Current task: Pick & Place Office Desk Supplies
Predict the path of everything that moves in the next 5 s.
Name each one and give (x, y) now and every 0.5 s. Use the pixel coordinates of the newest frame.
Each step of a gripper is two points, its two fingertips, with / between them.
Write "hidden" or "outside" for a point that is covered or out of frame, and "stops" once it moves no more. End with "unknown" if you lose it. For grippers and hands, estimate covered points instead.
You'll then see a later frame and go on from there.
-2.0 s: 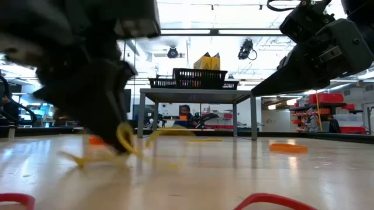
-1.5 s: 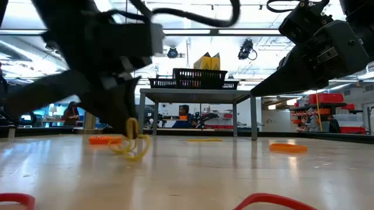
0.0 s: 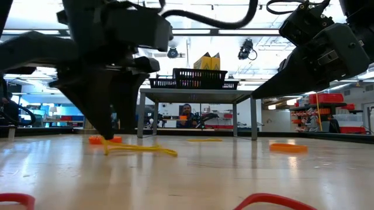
yellow rubber band: (139, 148) (131, 149) (127, 150) (131, 150) (131, 150) (132, 150) (133, 150) (134, 150) (134, 150) (134, 150) (139, 128)
robot's left gripper: (128, 130)/(108, 138) (132, 136)/(110, 145) (126, 149)/(116, 153) (145, 71)/(145, 71) (145, 96)/(140, 93) (141, 145)/(137, 148) (143, 150)/(141, 152) (149, 107)/(149, 107) (150, 46)/(150, 45) (145, 134)/(143, 135) (145, 150)/(143, 151)

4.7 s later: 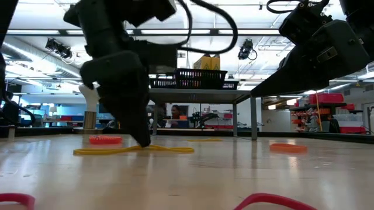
yellow rubber band: (134, 150) (142, 113) (151, 76) (160, 39) hidden hidden hidden hidden hidden hidden hidden
robot's left gripper: (147, 143)/(146, 145) (147, 141)/(147, 141) (156, 32)/(156, 32) (162, 32)/(162, 32) (167, 56)/(167, 56) (171, 72)/(173, 72) (165, 48)/(168, 47) (160, 37)/(160, 36) (147, 53)/(147, 52) (134, 101)/(134, 100) (116, 91)/(118, 91)

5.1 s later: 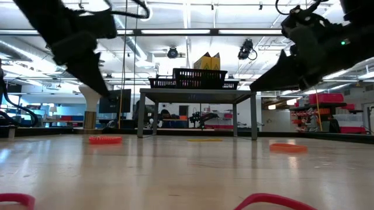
orange ridged band: (105, 140) (105, 140) (107, 139) (124, 124) (187, 110) (231, 96) (235, 97) (244, 80) (255, 48) (246, 33) hidden
robot's left gripper: (108, 95)/(109, 96) (104, 114)/(104, 114) (104, 140)/(105, 140) (129, 122)/(129, 122) (184, 103)/(184, 103) (227, 89)/(227, 89) (229, 89)/(230, 88) (210, 73)/(216, 65) (158, 65)/(156, 55) (160, 65)/(160, 57) (165, 62)/(165, 54)
robot's right gripper: (250, 88)/(250, 88) (257, 89)/(257, 89) (257, 88)/(257, 88) (257, 88)/(257, 88) (245, 93)/(245, 94) (240, 87)/(243, 96) (231, 102)/(233, 106) (235, 89)/(235, 89) (252, 45)/(252, 45) (239, 41)/(239, 41) (216, 74)/(217, 75)

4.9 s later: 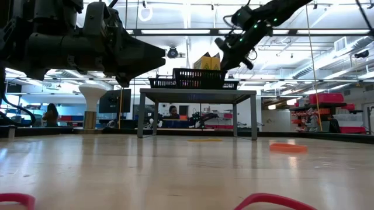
smooth orange rubber band: (288, 148) (288, 148) (288, 148) (288, 148) (288, 148) (288, 148) (287, 148) (286, 148) (273, 125) (248, 76) (230, 42)
robot's left gripper: (165, 61)/(165, 53) (165, 62)/(165, 54) (165, 62)/(165, 54) (165, 63)/(164, 54) (165, 65)/(164, 57) (164, 69)/(164, 62) (163, 79)/(163, 73) (162, 84)/(161, 78) (178, 87)/(177, 82) (203, 56)/(201, 45) (211, 40)/(208, 30)
robot's right gripper: (218, 71)/(219, 72) (217, 78)/(219, 79) (217, 79)/(222, 82) (221, 56)/(226, 59) (238, 52)/(239, 52) (262, 55)/(262, 55) (309, 115)/(302, 115) (308, 149)/(299, 146) (291, 134)/(290, 133) (248, 61)/(248, 61) (226, 21)/(226, 21)

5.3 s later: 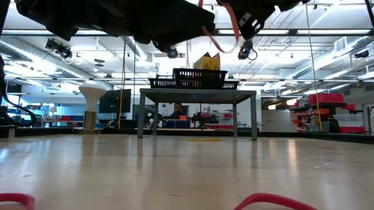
smooth orange rubber band: (219, 23) (209, 26) (201, 44) (169, 94) (162, 124) (174, 140) (181, 146) (181, 145) (157, 118) (152, 65) hidden
robot's left gripper: (214, 27)/(213, 19) (212, 24)/(212, 23) (204, 37)/(204, 37) (175, 92)/(175, 92) (170, 119)/(171, 119) (174, 124)/(175, 122) (177, 111)/(171, 107) (168, 145)/(164, 147) (149, 128)/(149, 128) (155, 45)/(155, 45) (174, 43)/(174, 43)
robot's right gripper: (221, 1)/(220, 1) outside (262, 28)/(252, 34) (239, 73)/(239, 73) (238, 68)/(238, 69) (238, 69)/(238, 70) (260, 86)/(260, 87) (258, 87)/(258, 88) (258, 87)/(258, 88) (257, 88)/(257, 88) (253, 88)/(253, 88)

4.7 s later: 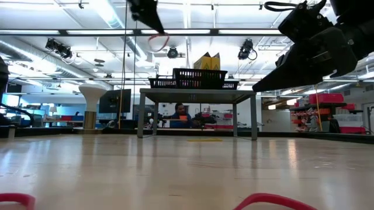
robot's left gripper: (163, 34)/(163, 34) (175, 61)/(175, 61) (176, 80)/(177, 80) (175, 68)/(177, 69) (183, 41)/(183, 41) (179, 55)/(179, 55) (183, 95)/(183, 95) (189, 97)/(189, 97) stops
robot's right gripper: (254, 89)/(254, 89) (253, 88)/(253, 88) (253, 88)/(253, 88) (253, 88)/(253, 88) (253, 88)/(253, 88) (249, 84)/(249, 84) (253, 92)/(253, 92) outside outside outside outside

